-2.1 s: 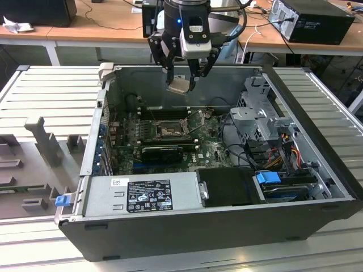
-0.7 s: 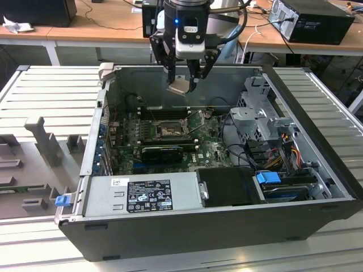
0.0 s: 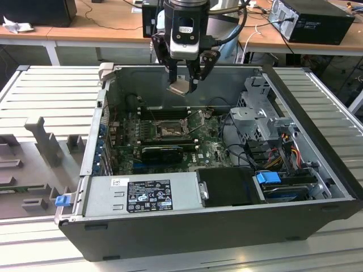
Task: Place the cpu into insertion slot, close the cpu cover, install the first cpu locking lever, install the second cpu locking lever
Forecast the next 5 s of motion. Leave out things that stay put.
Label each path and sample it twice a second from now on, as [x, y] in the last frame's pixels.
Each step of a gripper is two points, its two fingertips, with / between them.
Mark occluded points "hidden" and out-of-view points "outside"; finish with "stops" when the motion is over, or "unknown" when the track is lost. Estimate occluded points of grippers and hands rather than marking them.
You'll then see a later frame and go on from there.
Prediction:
gripper: [191, 92]/[174, 85] [191, 93]/[175, 85] [191, 93]/[176, 85] [191, 94]/[177, 85] [191, 95]/[177, 85] [191, 95]/[178, 85] [191, 96]/[179, 85] [190, 97]/[180, 86] stops

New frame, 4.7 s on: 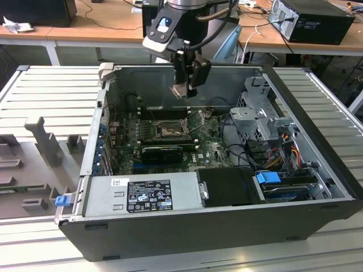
silver square CPU: [183, 90] [183, 90] [183, 91] [184, 91] [184, 91] [185, 92] [185, 92] [185, 92] [186, 93] [186, 95] [185, 97]
gripper: [190, 98]/[181, 86] [190, 98]/[182, 86] [190, 98]/[182, 87] [189, 99]/[183, 87] [189, 99]/[183, 87] [189, 99]/[184, 87] [188, 100]/[185, 88] [188, 100]/[185, 88] [187, 101]/[187, 89] [187, 102]/[186, 90] [186, 105]/[186, 93]

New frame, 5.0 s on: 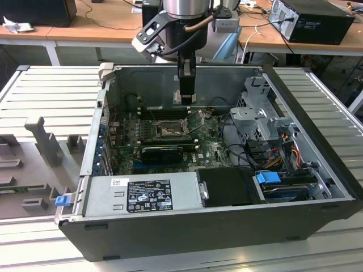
silver square CPU: [185, 97] [185, 99] [185, 101] [185, 102] [185, 103] [184, 103] [184, 104] [184, 105] stops
gripper: [186, 105]/[186, 93] [186, 107]/[186, 95] [186, 109]/[185, 97] [186, 110]/[185, 98] [186, 110]/[185, 98] [186, 111]/[185, 99] [185, 112]/[185, 100] [185, 114]/[185, 101] stops

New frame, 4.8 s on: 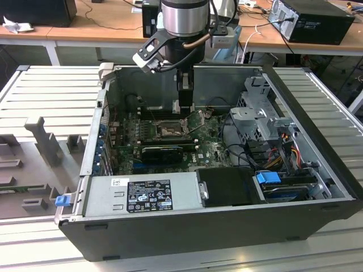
silver square CPU: [184, 107] [184, 108] [182, 110] [181, 111] [180, 113] [179, 116] [178, 118] [177, 120] [177, 121] stops
gripper: [185, 115]/[185, 103] [185, 117]/[185, 104] [184, 118]/[183, 106] [183, 119]/[181, 106] [181, 121]/[179, 109] [180, 123]/[178, 111] [179, 126]/[177, 114] [179, 128]/[177, 115] [178, 130]/[176, 118] [178, 132]/[176, 120] [178, 133]/[176, 121]

